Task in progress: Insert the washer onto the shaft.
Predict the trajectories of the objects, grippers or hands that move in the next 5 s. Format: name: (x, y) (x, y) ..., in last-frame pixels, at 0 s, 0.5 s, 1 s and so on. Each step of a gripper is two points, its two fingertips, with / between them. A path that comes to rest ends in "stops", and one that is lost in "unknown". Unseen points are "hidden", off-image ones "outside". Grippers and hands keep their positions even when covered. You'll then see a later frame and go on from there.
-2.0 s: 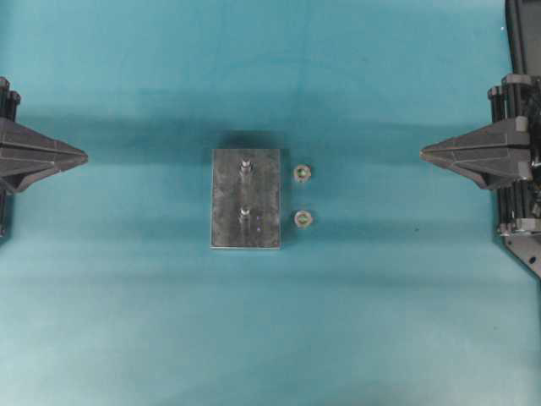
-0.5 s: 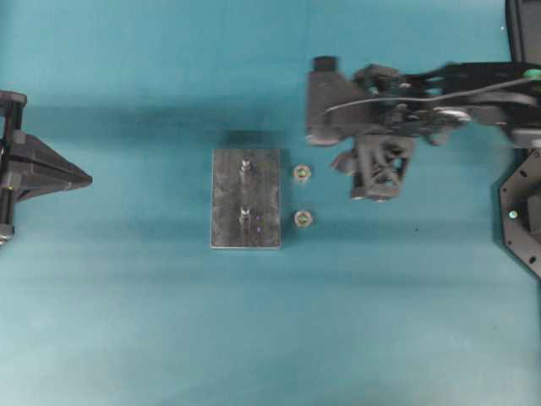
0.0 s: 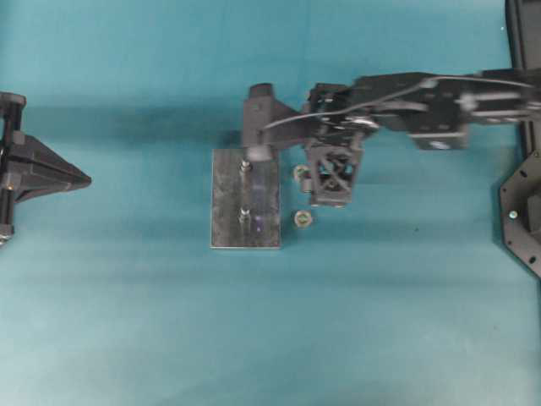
robot's right gripper: (310, 186)/(310, 143) (299, 190)/(300, 149) (300, 189)/(303, 150) (302, 190)/(306, 151) (303, 185)/(305, 164) (304, 186)/(306, 169) (297, 169)/(300, 151) (257, 158)/(259, 139) (246, 163)/(247, 144) (249, 168)/(251, 149) (249, 182)/(253, 138)

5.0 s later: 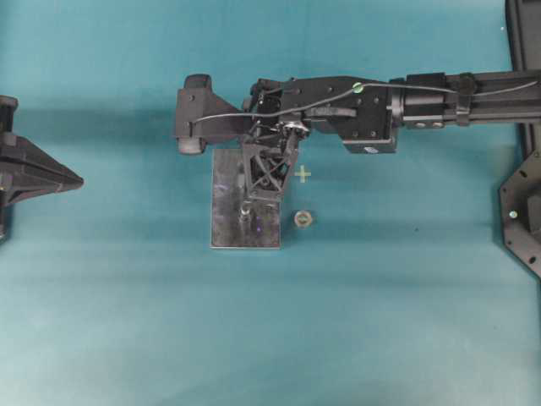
robot's right gripper: (249, 182)/(253, 137) (246, 197)/(250, 157) (245, 165)/(250, 131) (261, 193)/(263, 156) (298, 231)/(301, 188) (300, 243)/(302, 202) (304, 242)/(306, 202) (304, 236)/(306, 204) (305, 225)/(306, 209) (292, 213)/(294, 195) (255, 212)/(256, 192)

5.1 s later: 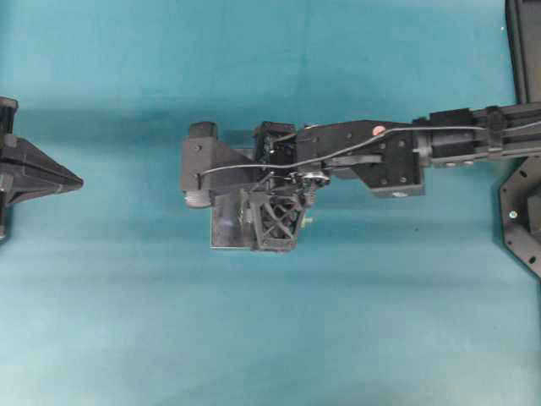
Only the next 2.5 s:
robot's right gripper: (252, 211)/(252, 191) (248, 214)/(248, 195) (247, 216)/(247, 197) (246, 227)/(247, 188) (246, 239)/(245, 201) unknown

